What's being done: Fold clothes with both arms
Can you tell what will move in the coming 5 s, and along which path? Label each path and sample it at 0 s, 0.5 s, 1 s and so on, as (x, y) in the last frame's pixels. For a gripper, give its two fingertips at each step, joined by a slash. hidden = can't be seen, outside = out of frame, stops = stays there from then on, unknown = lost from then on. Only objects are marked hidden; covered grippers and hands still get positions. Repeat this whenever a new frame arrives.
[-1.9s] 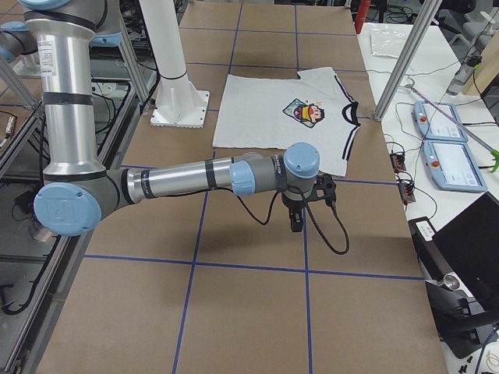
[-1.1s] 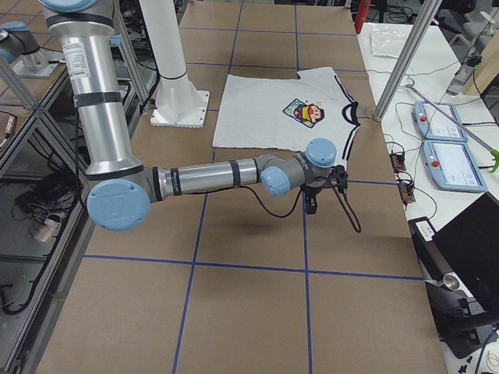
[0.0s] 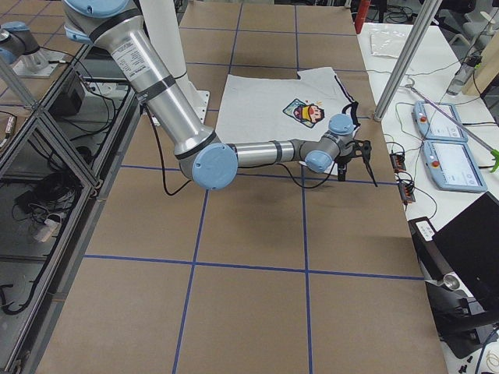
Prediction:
robot's left gripper: outside outside outside outside outside outside outside outside outside (297, 11)/(296, 15) (308, 35)/(309, 39)
robot's right gripper: (343, 164)/(342, 180) (350, 163)/(347, 177) (347, 166)/(345, 178) (346, 171)/(345, 178) (346, 170)/(346, 170) (337, 150)/(337, 150) (342, 136)/(342, 136) (348, 132)/(348, 132) (347, 127)/(345, 132) (339, 106)/(333, 120) (323, 107)/(316, 124)

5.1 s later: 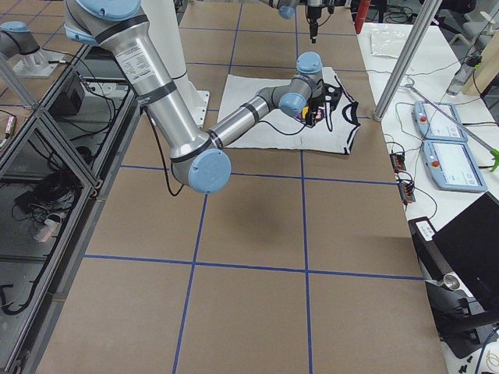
robot's left gripper: (311, 40)/(313, 44) (324, 54)/(327, 58) (326, 65)/(328, 68) (325, 68)/(327, 72) (329, 69)/(329, 70) (335, 67)/(335, 67) (337, 78)/(337, 78) (336, 83)/(337, 84) (335, 79)/(339, 83) (318, 69)/(321, 71) (300, 56)/(301, 57)
robot's right gripper: (321, 107)/(314, 125) (314, 111)/(306, 129) (313, 113)/(305, 131) (313, 113)/(305, 131) (313, 112)/(305, 130) (313, 112)/(305, 130) (313, 113)/(306, 131) (313, 114)/(306, 133) (313, 112)/(306, 130) (304, 107)/(295, 124) (271, 106)/(259, 121)

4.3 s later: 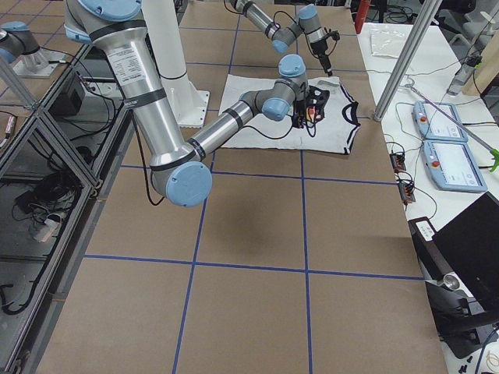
robot's left gripper: (327, 74)/(330, 77) (305, 61)/(307, 61) (297, 54)/(298, 54) (294, 51)/(295, 51) (289, 50)/(289, 50) (288, 50)/(289, 49) (289, 49)/(289, 49) (288, 49)/(289, 48) (277, 52)/(281, 50) (248, 60)/(253, 62) (234, 70)/(240, 74)
robot's right gripper: (310, 109)/(302, 127) (284, 105)/(274, 120) (255, 114)/(243, 127) (241, 124)/(227, 135) (233, 133)/(219, 142) (225, 137)/(212, 145) (222, 141)/(210, 147) (217, 143)/(215, 143) (214, 134)/(214, 135) stops

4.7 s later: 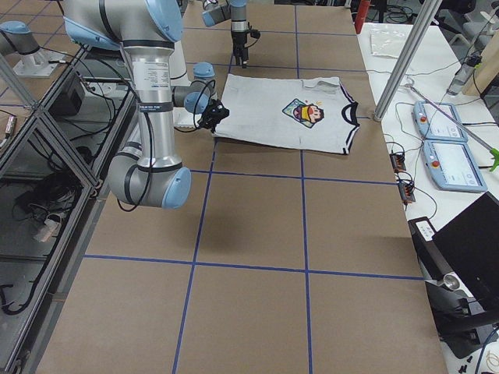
robot's left gripper: (239, 66)/(245, 69) (232, 71)/(237, 77) (231, 73)/(235, 79) (231, 74)/(235, 79) (230, 75)/(234, 80) (229, 74)/(233, 80) (229, 76)/(231, 79) (229, 76)/(229, 76) (226, 76)/(226, 76) (221, 73)/(221, 73) (230, 70)/(230, 70)
robot's right gripper: (214, 132)/(213, 132) (213, 133)/(213, 133) (214, 132)/(213, 133) (214, 132)/(213, 132) (214, 132)/(213, 132) (214, 132)/(213, 132) (214, 132)/(214, 132) (214, 133)/(214, 133) (207, 135)/(207, 136) (201, 137)/(200, 137) (220, 130)/(220, 130)

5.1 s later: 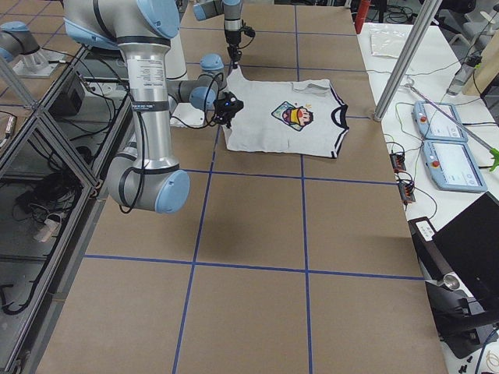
white printed t-shirt: (284, 115) (291, 115) (299, 115) (305, 116) stops
robot's left gripper: (236, 69)/(236, 69) (268, 69)/(268, 69) (297, 68)/(297, 68) (313, 70)/(313, 70) (323, 75)/(323, 75) (324, 76)/(325, 77) (329, 70)/(331, 71) stops
robot's right gripper: (230, 127)/(229, 128) (272, 129)/(271, 129) (308, 138)/(308, 138) (329, 141)/(328, 141) (335, 144)/(335, 144) (337, 146)/(336, 147) (342, 135)/(334, 144) (312, 134)/(300, 147) (292, 141)/(279, 152) (286, 142)/(275, 152) (280, 144)/(277, 147)

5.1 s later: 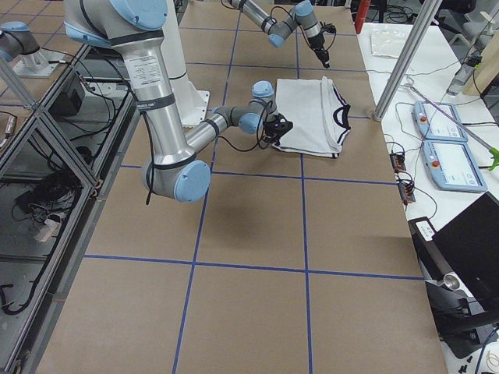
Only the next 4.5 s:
white printed t-shirt: (309, 116) (285, 120) (262, 125) (247, 127) (240, 127) (239, 127) (239, 127) (243, 125) (255, 120) (267, 115)
robot's left gripper: (326, 68)/(328, 69) (320, 68)/(322, 69) (304, 65)/(306, 65) (289, 66)/(292, 67) (272, 71)/(276, 73) (256, 81)/(260, 84) (255, 87)/(258, 90) (257, 90)/(260, 92) (266, 86)/(266, 86) (290, 79)/(291, 79)
robot's right gripper: (278, 145)/(277, 145) (258, 138)/(258, 138) (216, 125)/(216, 126) (183, 121)/(182, 122) (216, 116)/(203, 125) (253, 112)/(238, 124) stops

